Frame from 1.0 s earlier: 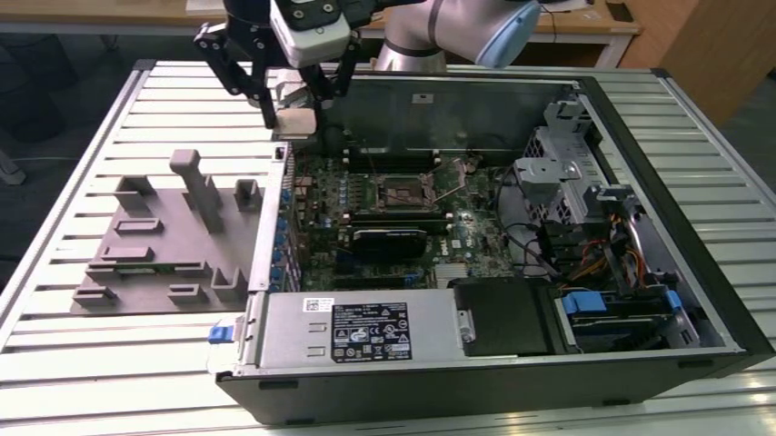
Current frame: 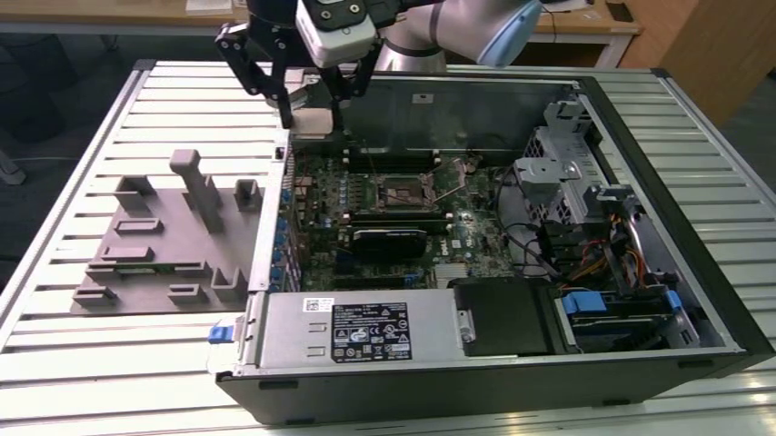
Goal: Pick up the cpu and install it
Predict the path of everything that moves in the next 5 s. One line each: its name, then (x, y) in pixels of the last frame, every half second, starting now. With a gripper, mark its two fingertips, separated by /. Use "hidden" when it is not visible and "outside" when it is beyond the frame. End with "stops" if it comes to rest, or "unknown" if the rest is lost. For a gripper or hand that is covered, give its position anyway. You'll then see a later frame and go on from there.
cpu with gray handle: (312, 124) (320, 124) (328, 124) (337, 124) (345, 124) (353, 124) (360, 124) (367, 124) (373, 125) (379, 126) (385, 127)
gripper: (335, 125)/(293, 124) (343, 125)/(301, 124) (351, 125)/(308, 124) (357, 125)/(315, 124) (367, 125)/(325, 124) (375, 125)/(333, 124) (383, 125)/(341, 124) (391, 125)/(349, 124) (398, 125)/(357, 124) (405, 125)/(364, 124) (410, 127)/(369, 126)

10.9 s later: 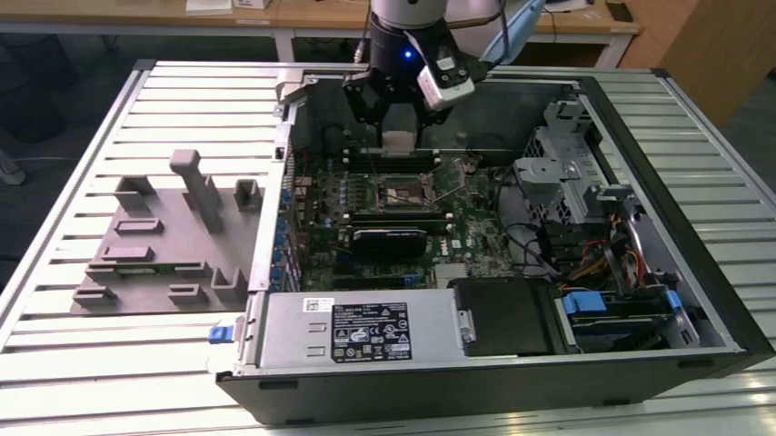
cpu with gray handle: (398, 144) (403, 149) (406, 152) stops
gripper: (414, 144)/(382, 143) (419, 148)/(387, 147) (424, 151)/(392, 151) (424, 156)/(393, 155) stops

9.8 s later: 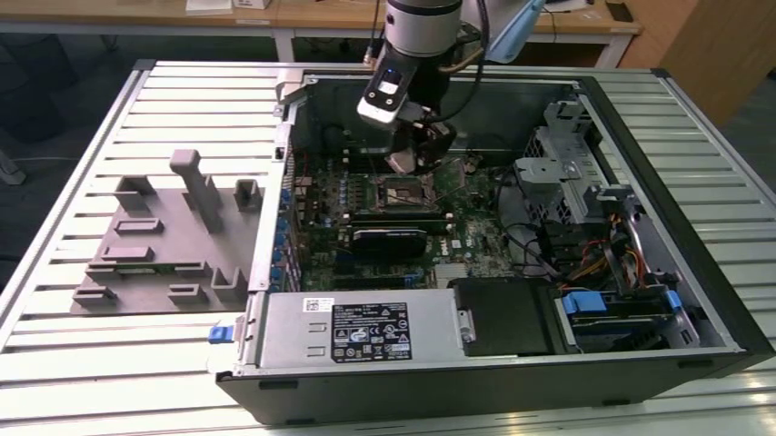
cpu with gray handle: (404, 161) (404, 162) (404, 163) (404, 163) (404, 165) (404, 166) (404, 167) (404, 168) (404, 172) (404, 175) (404, 179)
gripper: (419, 173)/(402, 153) (418, 174)/(404, 153) (416, 175)/(405, 154) (415, 176)/(406, 155) (413, 178)/(407, 156) (411, 179)/(408, 157) (411, 179)/(408, 157) (412, 181)/(409, 159) (412, 185)/(409, 163) stops

